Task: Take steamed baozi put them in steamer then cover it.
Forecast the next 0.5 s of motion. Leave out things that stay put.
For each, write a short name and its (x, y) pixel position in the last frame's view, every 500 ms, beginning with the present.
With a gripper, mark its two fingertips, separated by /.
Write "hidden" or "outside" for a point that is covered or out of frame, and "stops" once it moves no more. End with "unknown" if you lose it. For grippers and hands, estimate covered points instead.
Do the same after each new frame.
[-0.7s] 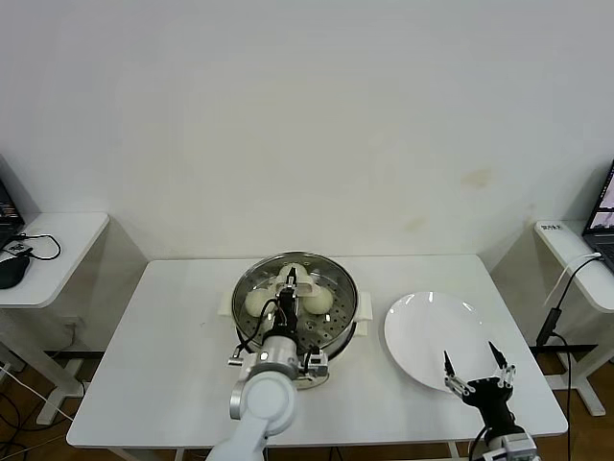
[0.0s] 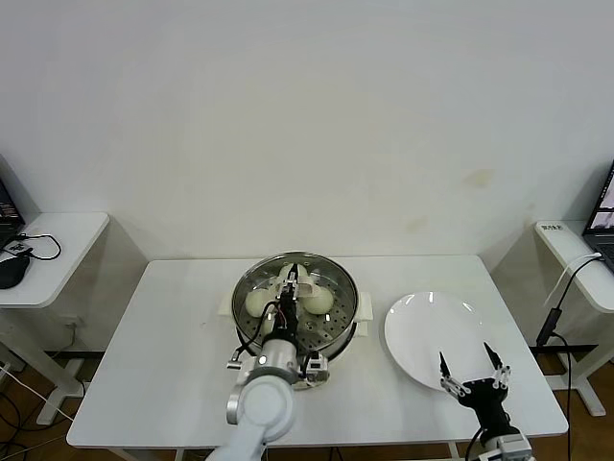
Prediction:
robot's left gripper: (297, 268)/(298, 278) (291, 265)/(296, 292)

